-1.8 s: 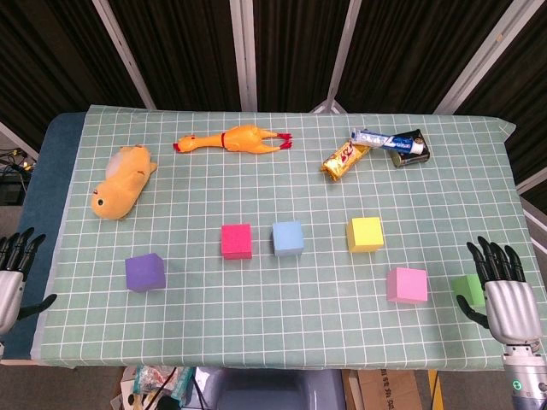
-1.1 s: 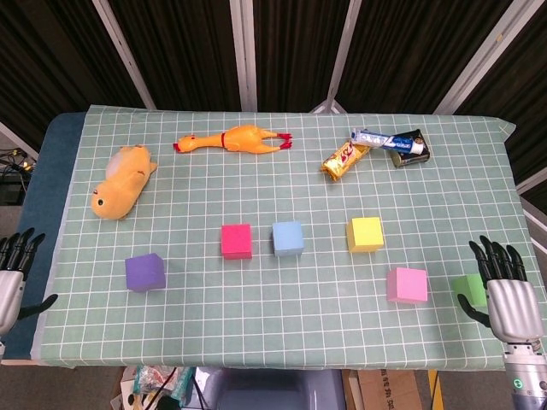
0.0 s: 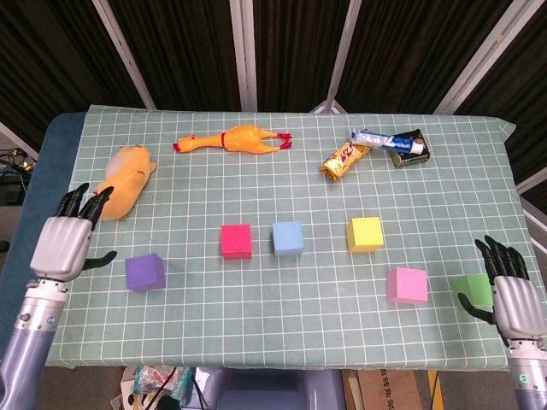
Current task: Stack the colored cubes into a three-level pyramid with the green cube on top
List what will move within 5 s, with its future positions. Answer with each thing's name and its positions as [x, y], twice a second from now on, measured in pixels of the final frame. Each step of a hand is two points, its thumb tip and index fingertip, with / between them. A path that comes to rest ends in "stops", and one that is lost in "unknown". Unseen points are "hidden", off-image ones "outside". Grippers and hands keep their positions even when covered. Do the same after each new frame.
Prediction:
red cube: [237, 242] [237, 242] [237, 242] [237, 242] [237, 242] [238, 242] [245, 240] [253, 241] [258, 240] [260, 239] [262, 237]
left hand: [116, 253]/[113, 188] [172, 248]/[178, 188] [212, 249]/[224, 197] [224, 253]/[237, 203] [227, 257]/[239, 208] [232, 255]/[243, 208] [239, 254]/[250, 206] [247, 254]/[258, 207] [252, 254]/[262, 206] [254, 252]/[264, 204] [256, 251]/[267, 203]

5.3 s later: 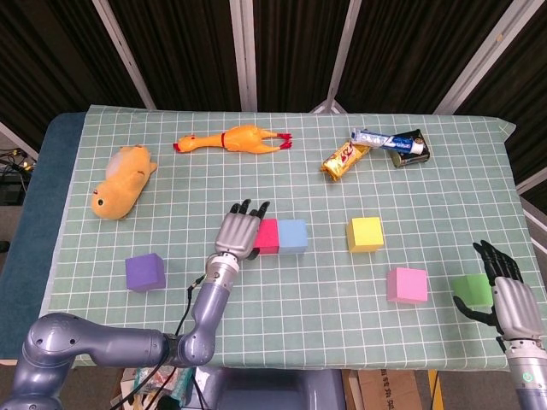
left hand: [258, 249]/[269, 202] [259, 249]/[269, 202] [257, 249]/[267, 202] [257, 249]/[268, 202] [259, 250]/[270, 203] [261, 251]/[272, 204] [259, 255]/[271, 203] [230, 249]/[237, 191] [158, 249]/[150, 184] [102, 253]/[78, 186] [88, 248]/[56, 178]
right hand: [454, 296]/[473, 243] [455, 297]/[475, 243] [455, 297]/[475, 243] [455, 297]/[475, 243] [455, 296]/[475, 243] [455, 296]/[475, 243] [456, 296]/[477, 243] [458, 296]/[478, 243] [453, 289]/[471, 235] [434, 272]/[444, 218] [400, 256]/[397, 204]

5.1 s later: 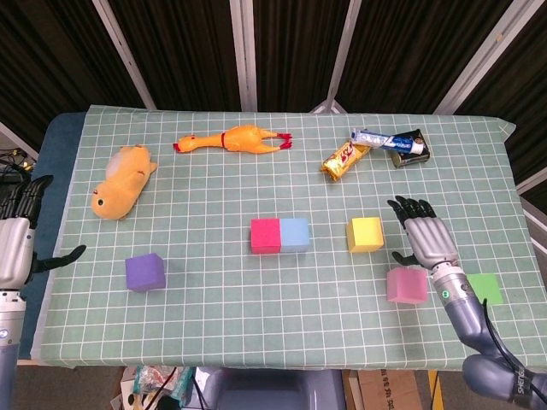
yellow cube: [365, 235] [365, 235] [365, 235] [364, 235] [356, 233] [344, 230] [336, 234] [333, 234] [330, 234] stops
left hand: [85, 247]/[52, 177] [83, 244]/[49, 175] [80, 242]/[44, 173] [78, 240]/[40, 171] [78, 240]/[40, 171] [78, 240]/[40, 170] [76, 239]/[36, 169] [74, 238]/[34, 168] [73, 237]/[32, 167] stops
right hand: [393, 253]/[388, 201] [379, 252]/[373, 203] [369, 252]/[362, 203] [364, 250]/[357, 205] [355, 247]/[347, 202] [344, 244]/[333, 199] [336, 247]/[325, 203] [332, 247]/[322, 203] [329, 246]/[319, 203] [328, 245]/[317, 202] [325, 245]/[314, 202]

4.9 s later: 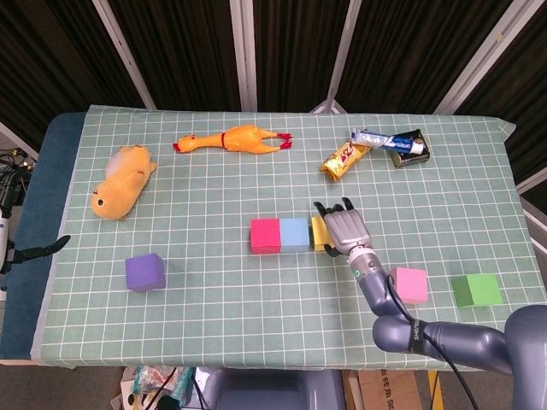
right hand: [326, 245]/[315, 202] [324, 244]/[313, 202] [325, 245]/[314, 202] [322, 245]/[312, 202] [321, 246]/[311, 203] [321, 246]/[311, 203] [320, 246]/[310, 203] [319, 247]/[309, 204] [321, 255]/[311, 210] [340, 260]/[332, 214] [354, 265]/[347, 221]

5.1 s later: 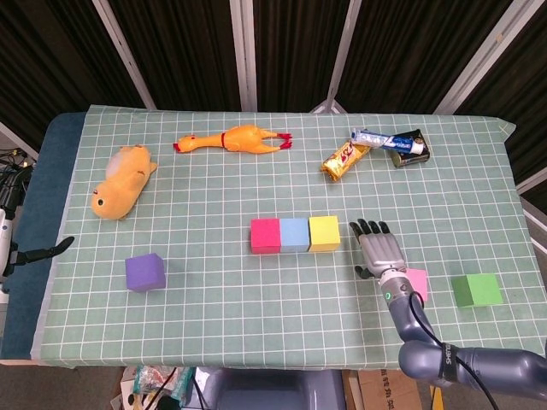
pink cube: [407, 285] [407, 285] [407, 285] [407, 285] [407, 285] [407, 285] [407, 285] [407, 286] [401, 278] [386, 252] [362, 229]
right hand: [356, 266]/[350, 223] [345, 269]/[339, 225] [344, 271]/[337, 226] [351, 267]/[344, 221] [364, 261]/[358, 211] [385, 290]/[377, 234] [397, 307]/[389, 253] [405, 305]/[401, 254] [402, 293]/[399, 244] [389, 269]/[382, 217] [366, 246]/[353, 194]

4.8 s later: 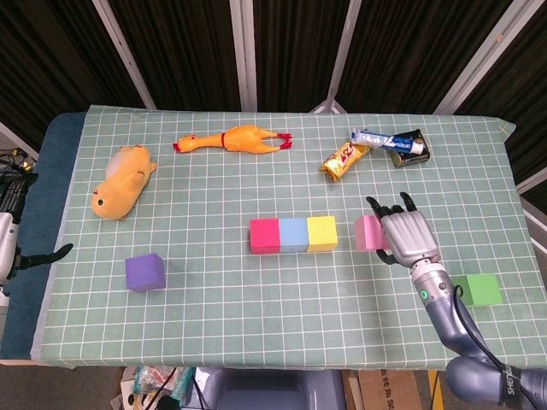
pink cube: [374, 233] [343, 224] [326, 223] [318, 224] [314, 224] [312, 225] stops
right hand: [378, 250]/[367, 197] [349, 239]/[332, 188] [330, 238]/[317, 188] [321, 237]/[309, 188] [318, 239]/[306, 189] [316, 240]/[303, 190] stops

